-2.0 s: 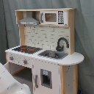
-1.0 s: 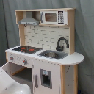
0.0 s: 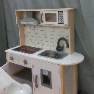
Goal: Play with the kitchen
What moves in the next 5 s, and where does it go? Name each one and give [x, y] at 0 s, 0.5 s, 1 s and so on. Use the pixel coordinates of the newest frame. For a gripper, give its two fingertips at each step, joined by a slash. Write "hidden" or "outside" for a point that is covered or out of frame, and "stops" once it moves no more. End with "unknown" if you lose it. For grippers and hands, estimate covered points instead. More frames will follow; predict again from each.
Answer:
white oven door with window: [1, 79] [1, 79] [1, 79] [2, 80] [3, 82] [11, 81] [18, 81] [20, 80] stops
robot gripper: outside outside outside outside [0, 78]/[1, 87] [10, 75]/[11, 84] [20, 72]/[21, 81] [23, 71]/[23, 80] [18, 70]/[19, 79] [13, 69]/[14, 78] [10, 67]/[11, 76]

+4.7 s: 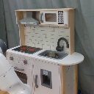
robot gripper: [11, 69]/[12, 78] [9, 66]/[10, 74] [7, 62]/[8, 71] [6, 59]/[8, 68] [6, 57]/[9, 66] [7, 56]/[10, 64] [7, 56]/[10, 64] [9, 56]/[11, 65] [10, 56]/[12, 64] [11, 55]/[13, 63] [11, 56]/[13, 61]

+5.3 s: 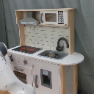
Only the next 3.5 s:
robot gripper: [11, 56]/[12, 60] [11, 56]/[13, 60] [11, 56]/[13, 60] [10, 56]/[13, 60] [10, 57]/[14, 59] [10, 57]/[14, 59] [9, 57]/[14, 59] [9, 58]/[14, 59]

